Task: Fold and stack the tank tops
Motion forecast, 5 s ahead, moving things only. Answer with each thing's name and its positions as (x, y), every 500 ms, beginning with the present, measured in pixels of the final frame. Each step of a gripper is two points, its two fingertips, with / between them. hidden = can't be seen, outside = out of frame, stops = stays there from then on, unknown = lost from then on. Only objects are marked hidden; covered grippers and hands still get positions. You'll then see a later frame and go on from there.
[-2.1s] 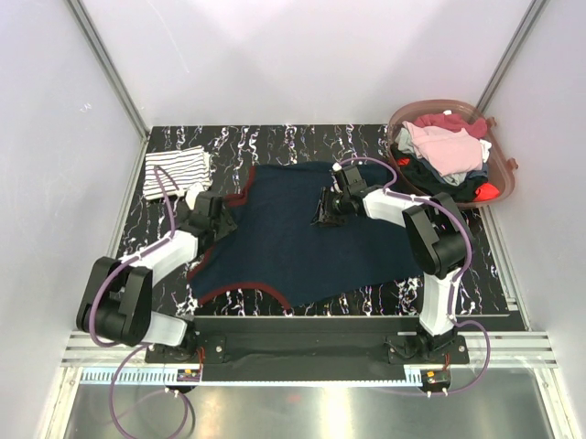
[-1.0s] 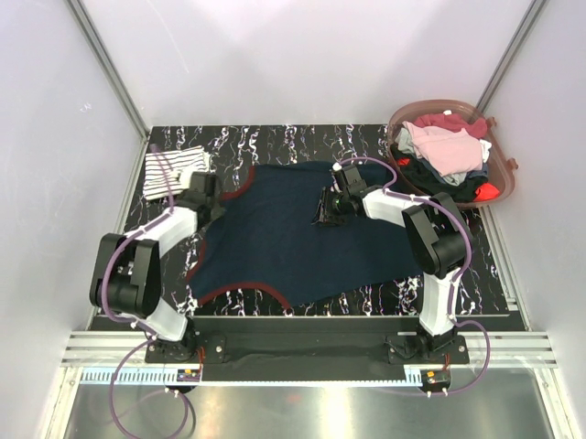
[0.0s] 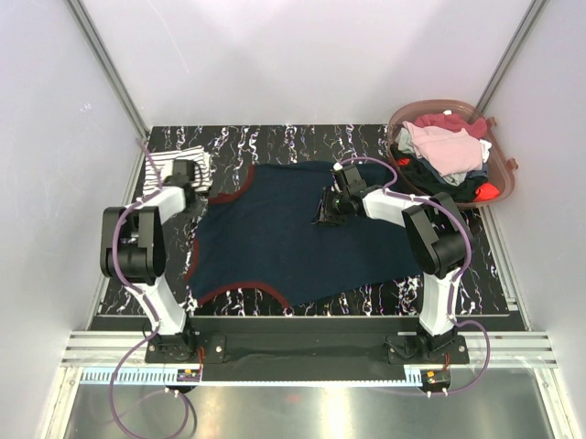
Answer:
robot's left gripper: (189, 214)/(195, 210) (185, 210)/(201, 197) (209, 205)/(223, 194) (198, 203)/(198, 203) (177, 183)/(196, 174) (186, 211)/(193, 207) (194, 216)/(203, 210) (184, 211)/(184, 211) (170, 208)/(181, 197) (192, 211)/(206, 200) (226, 207)/(240, 199)
robot's right gripper: (315, 222)/(321, 223) (327, 220)/(333, 222) (328, 219)/(334, 221) (328, 219)/(334, 221) (328, 219)/(334, 221) (328, 219)/(334, 220) (329, 219)/(334, 221) (315, 223)/(320, 225) (308, 212)/(324, 214) (342, 183)/(360, 188) (363, 169)/(381, 174)

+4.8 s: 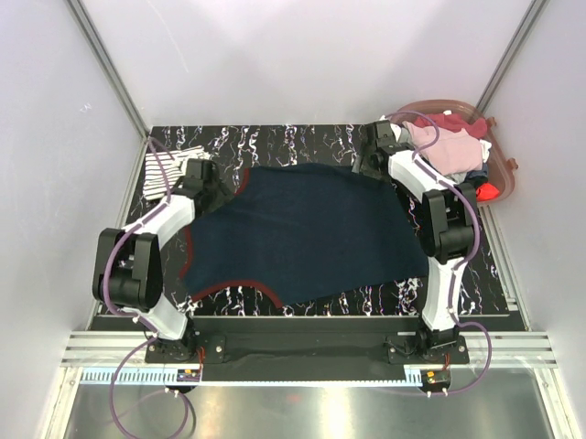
robot's left gripper: (214, 206)/(229, 196) (226, 234)/(240, 225) (198, 236)/(208, 224) (180, 213)/(198, 195) (212, 172)/(234, 160) (217, 159)/(239, 150) (223, 163)/(237, 158) (229, 166)/(241, 161) (238, 166)/(238, 166) (234, 156)/(234, 156) (237, 170)/(237, 170)
robot's right gripper: (359, 172)/(378, 177) (359, 171)/(378, 176) (350, 175)/(369, 179) (351, 179)/(366, 181) (362, 186)/(374, 187) (366, 186)/(368, 187) (367, 186)/(367, 186) (367, 185)/(367, 185) (367, 184)/(367, 184) (366, 161)/(366, 161) (376, 164)/(376, 164)

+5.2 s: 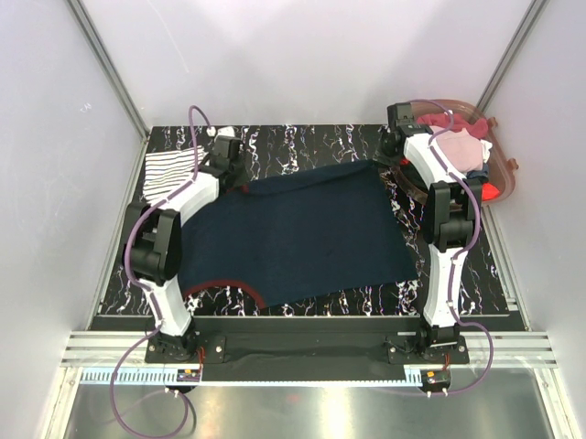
robot's left gripper: (242, 177)/(242, 177) (234, 185)/(247, 183) (236, 193)/(248, 190) (242, 195)/(245, 194) (241, 184)/(241, 184) (238, 194)/(238, 194) (246, 211)/(246, 211) (247, 215)/(247, 215) (248, 231)/(248, 231) (250, 235)/(251, 234) (249, 238)/(253, 237)
robot's right gripper: (376, 165)/(376, 165) (377, 169)/(377, 169) (377, 170)/(377, 170) (377, 170)/(377, 170) (377, 170)/(377, 170) (378, 172)/(378, 172) (383, 185)/(383, 185) (388, 191)/(388, 191) (388, 199)/(388, 199) (389, 201)/(389, 201) (390, 203)/(393, 204)

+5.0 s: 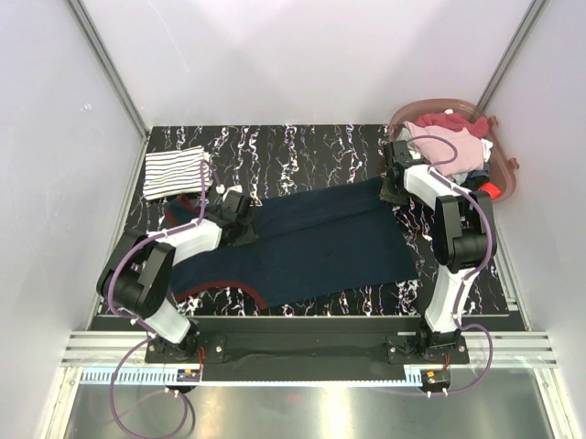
robot's left gripper: (249, 238)/(253, 237) (231, 237)/(252, 231) (188, 219)/(204, 203) (169, 193)/(184, 180) (167, 202)/(179, 193) (174, 213)/(174, 213) (171, 217)/(171, 217) (166, 230)/(167, 228) (159, 234)/(169, 219) (173, 222)/(183, 207) (186, 207)/(191, 201)
robot's right gripper: (390, 203)/(393, 204) (393, 192)/(406, 197) (347, 193)/(354, 194) (342, 195)/(348, 196) (342, 199)/(348, 200) (344, 200)/(349, 201) (345, 200)/(350, 201) (350, 203)/(352, 203) (352, 202)/(354, 203) (361, 201)/(363, 202) (363, 205)/(364, 205)

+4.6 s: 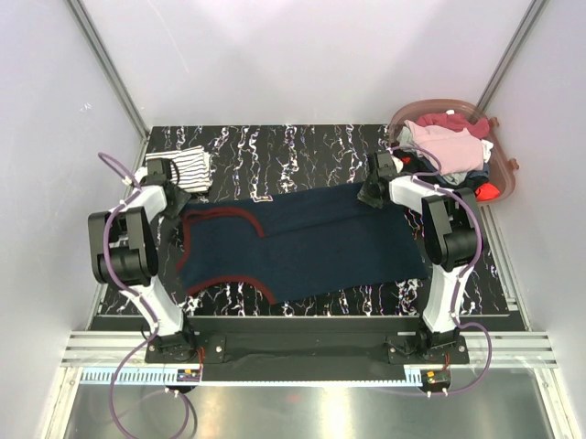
robot's left gripper: (177, 214)/(185, 203) (187, 206)/(192, 200) (189, 189)/(193, 183) (186, 202)/(188, 199) (179, 192)/(179, 192) (177, 197)/(183, 191) (174, 198)/(177, 194) (180, 183)/(185, 177) (188, 200)/(188, 200) (188, 197)/(190, 195) (181, 231)/(202, 209)
robot's right gripper: (362, 202)/(363, 202) (363, 205)/(364, 205) (364, 205)/(364, 205) (363, 205)/(364, 205) (363, 205)/(364, 205) (363, 205)/(364, 205) (364, 205)/(364, 205) (364, 205)/(364, 205) (364, 205)/(364, 205) (367, 204)/(369, 205) (395, 213)/(395, 213)

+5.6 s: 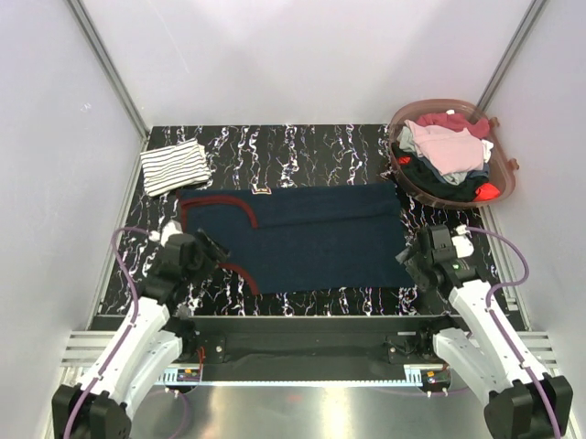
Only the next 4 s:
navy tank top with red trim: (293, 237) (293, 237) (293, 237) (293, 237) (292, 235) (291, 231) (289, 227) (287, 223) (286, 221)
robot's left gripper: (209, 267)/(227, 251) (241, 290)/(259, 278) (245, 293)/(263, 281) (247, 296)/(260, 287) (254, 290)/(255, 289) (258, 280)/(258, 280) (250, 252)/(250, 252) (249, 238)/(249, 238) (251, 228)/(251, 228)
robot's right gripper: (400, 261)/(415, 279) (404, 281)/(413, 293) (408, 280)/(417, 292) (412, 281)/(412, 281) (413, 281)/(413, 281) (416, 260)/(416, 260) (414, 236)/(414, 236) (407, 218)/(407, 218) (406, 210)/(406, 210)

